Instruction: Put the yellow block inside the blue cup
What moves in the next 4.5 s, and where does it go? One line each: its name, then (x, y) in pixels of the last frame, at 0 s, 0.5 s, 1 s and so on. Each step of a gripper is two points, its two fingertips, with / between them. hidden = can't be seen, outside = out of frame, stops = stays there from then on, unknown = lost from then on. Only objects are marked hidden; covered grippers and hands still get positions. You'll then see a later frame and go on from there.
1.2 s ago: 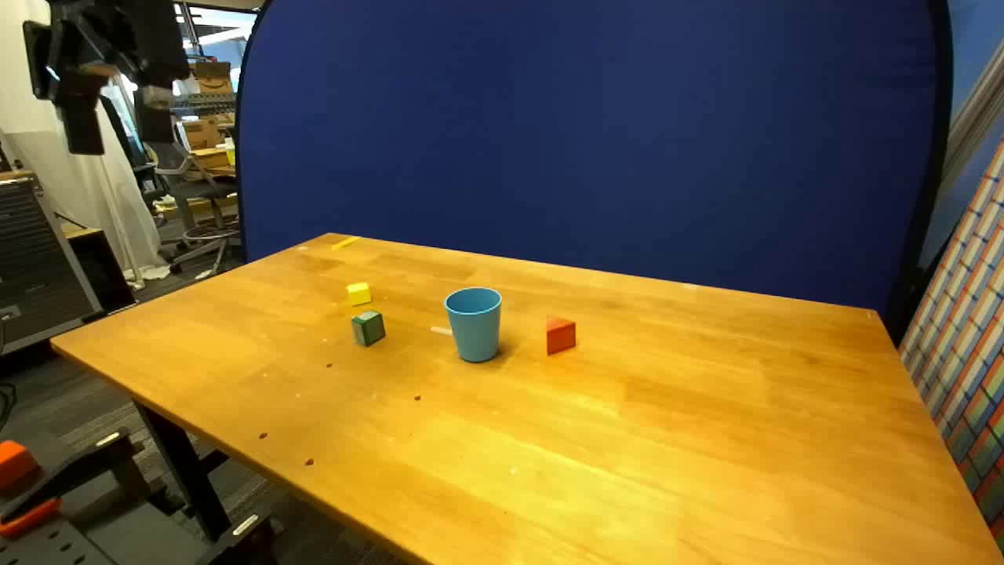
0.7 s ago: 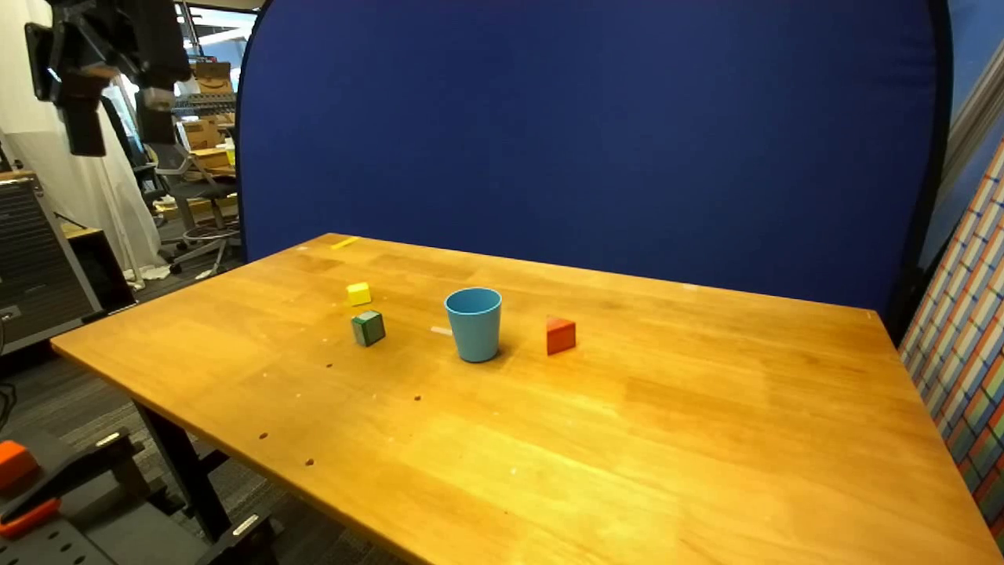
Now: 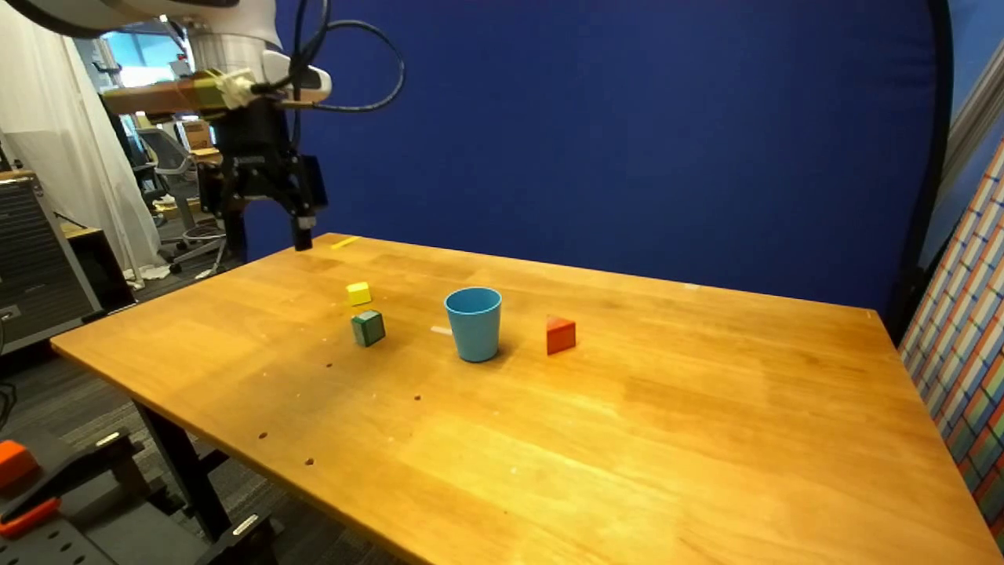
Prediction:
yellow block: (358, 293) (358, 293) (360, 293) (365, 292) (373, 291) (401, 272) (431, 243) (446, 250) (455, 267) hidden
gripper: (303, 249)/(242, 251) (357, 287)/(302, 290) (389, 292)/(341, 297) (402, 288)/(355, 293) (390, 297)/(367, 299) (411, 283)/(391, 286) (447, 240)/(426, 244) (456, 268)/(435, 271) (466, 274)/(438, 277) (475, 266)/(425, 272)

